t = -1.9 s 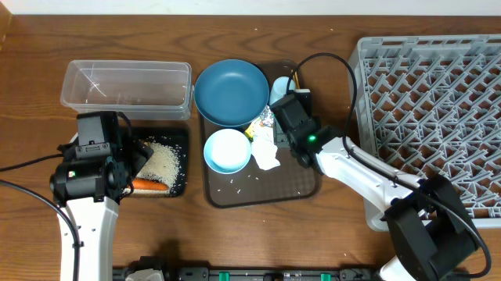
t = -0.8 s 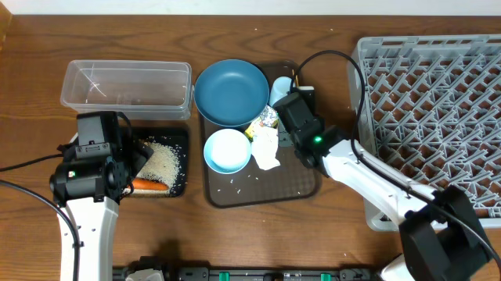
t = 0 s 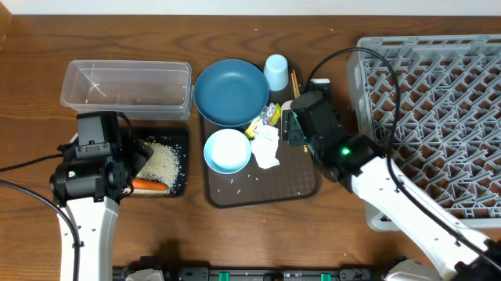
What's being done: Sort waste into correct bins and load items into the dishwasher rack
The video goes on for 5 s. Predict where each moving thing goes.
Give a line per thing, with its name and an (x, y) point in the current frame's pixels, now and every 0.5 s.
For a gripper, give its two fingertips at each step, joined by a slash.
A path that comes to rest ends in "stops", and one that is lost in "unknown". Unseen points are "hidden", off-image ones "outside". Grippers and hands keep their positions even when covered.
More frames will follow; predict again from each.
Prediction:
small light blue bowl: (227, 151) (227, 151) (227, 151) (227, 151) (227, 151) (227, 151) (227, 151) (227, 151) (227, 151) (229, 151) (237, 151)
robot's right gripper: (287, 116)/(317, 115) (277, 125)/(306, 125) (274, 123)/(309, 129) (260, 123)/(296, 124) (240, 134)/(274, 125) (232, 143)/(256, 135) (206, 168)/(226, 154) (208, 178)/(225, 162) (210, 179)/(224, 166) (214, 179)/(225, 169) (220, 174)/(222, 172)

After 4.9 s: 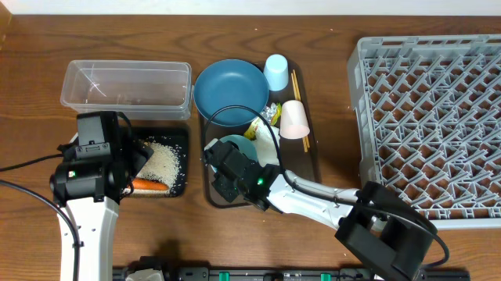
small light blue bowl: (235, 155) (247, 138) (260, 120) (352, 104) (436, 98) (432, 92) (427, 91) (429, 98) (437, 104) (438, 114) (439, 123)
robot's right gripper: (219, 175)/(222, 172) (215, 165)/(215, 165) (241, 131)/(241, 131) (356, 94)/(356, 94) (430, 86)/(430, 86) (438, 75)/(438, 75) (434, 78)/(434, 78) (432, 83)/(432, 83) (451, 86)/(448, 90) (457, 88)/(456, 90) (459, 106)/(459, 109)

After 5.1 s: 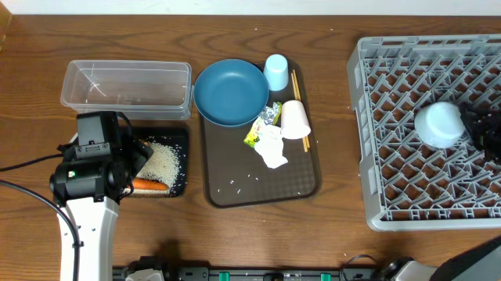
dark blue plate: (231, 92) (231, 92) (231, 92) (231, 92) (231, 92) (235, 96) (245, 105) (247, 109) (237, 105) (235, 104) (235, 113)
pale pink cup: (294, 119) (294, 119) (294, 119) (294, 119) (294, 119) (296, 122) (299, 129) (300, 134) stops
yellow foil wrapper: (262, 125) (262, 125) (262, 125) (262, 125) (262, 125) (262, 125) hidden hidden (272, 156) stops
crumpled white napkin: (271, 147) (271, 147) (271, 147) (271, 147) (271, 147) (274, 152) (282, 164) (287, 173) stops
robot's right gripper: (460, 110)/(461, 114) (378, 89)/(397, 94) (248, 107)/(276, 92) (219, 134)/(246, 112) (215, 123)/(241, 98) (215, 141)/(233, 120) (225, 139)/(229, 134) (216, 138)/(217, 137) (210, 130)/(210, 130) (213, 134)/(218, 130) (217, 152)/(222, 146)

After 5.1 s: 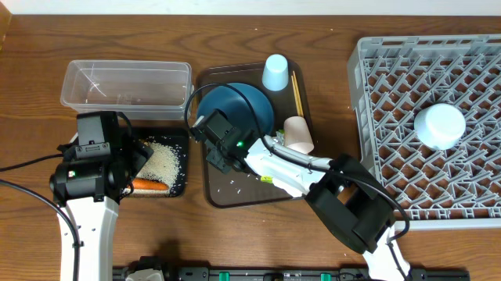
dark blue plate: (236, 115) (240, 110) (242, 100) (266, 77) (321, 47) (405, 56) (445, 59) (469, 57) (479, 50) (470, 48) (468, 51)
robot's right gripper: (217, 151)/(220, 147) (214, 142)/(214, 142) (213, 118)/(213, 118) (241, 81)/(241, 81) (312, 41)/(312, 41) (404, 45)/(404, 45) (442, 47)/(442, 47) (465, 42)/(465, 42) (483, 33)/(483, 33) (471, 31)/(471, 31) (468, 36)/(468, 36)

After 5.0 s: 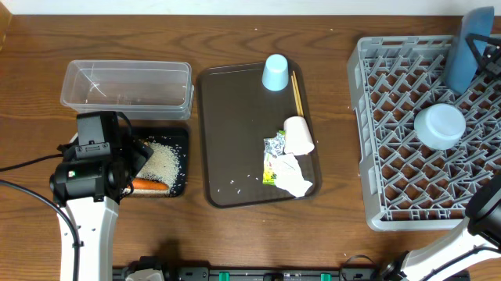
dark blue plate: (468, 51) (478, 58) (481, 64) (485, 69) (487, 72) (487, 72) (487, 72) (487, 73) (487, 74) (485, 91) (483, 112)
robot's right gripper: (468, 36)/(468, 36) (494, 43)/(494, 43) outside outside outside outside (479, 20)/(479, 20) (484, 49)/(484, 49) (480, 74)/(480, 74) (498, 70)/(498, 70) (486, 78)/(486, 78)

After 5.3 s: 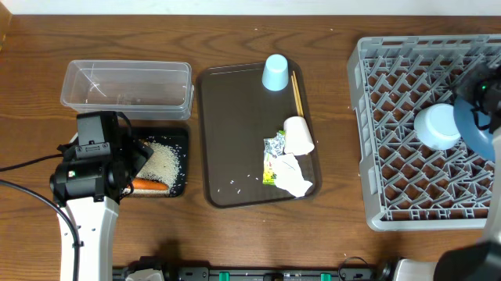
dark blue plate: (481, 125) (483, 125) (484, 125) (488, 123) (492, 122) stops
robot's right gripper: (471, 87)/(471, 87) (456, 102)/(456, 102) (463, 118)/(463, 118) (470, 127)/(470, 127) (463, 87)/(471, 93) (340, 66)/(378, 73) (268, 107)/(300, 107) (265, 138)/(299, 136) (252, 149)/(291, 144) (267, 130)/(306, 129) (312, 103)/(349, 113)

